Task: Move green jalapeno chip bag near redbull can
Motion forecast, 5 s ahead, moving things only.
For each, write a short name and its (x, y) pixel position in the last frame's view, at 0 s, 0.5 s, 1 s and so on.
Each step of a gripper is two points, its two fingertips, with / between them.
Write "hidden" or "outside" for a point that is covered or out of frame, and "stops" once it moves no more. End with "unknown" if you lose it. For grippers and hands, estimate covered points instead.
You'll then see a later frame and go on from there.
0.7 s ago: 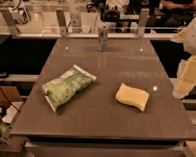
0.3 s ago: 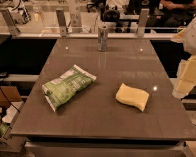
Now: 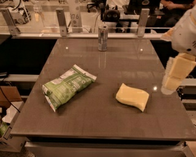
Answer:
green jalapeno chip bag: (67, 87) (67, 87) (67, 87) (67, 87) (67, 87) (67, 87) (67, 87) (67, 87) (65, 88) (63, 88) (71, 80)
robot gripper with yellow fingers: (167, 92)/(165, 84) (145, 89)/(143, 81) (127, 90)/(126, 82) (112, 94)/(111, 86) (99, 99)/(98, 91) (91, 100)/(90, 92) (85, 101)/(85, 93) (79, 101)/(80, 93) (76, 97)/(77, 91) (76, 91)/(76, 87) (84, 81)/(84, 78)

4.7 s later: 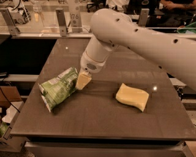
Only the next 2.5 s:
green jalapeno chip bag: (62, 88) (75, 77) (87, 66) (99, 56) (107, 52) (109, 52)
robot gripper with yellow fingers: (77, 89)/(77, 86) (88, 78)/(88, 75) (99, 67)/(99, 64) (110, 57)/(109, 54) (117, 52)/(116, 49) (119, 53)/(118, 50)

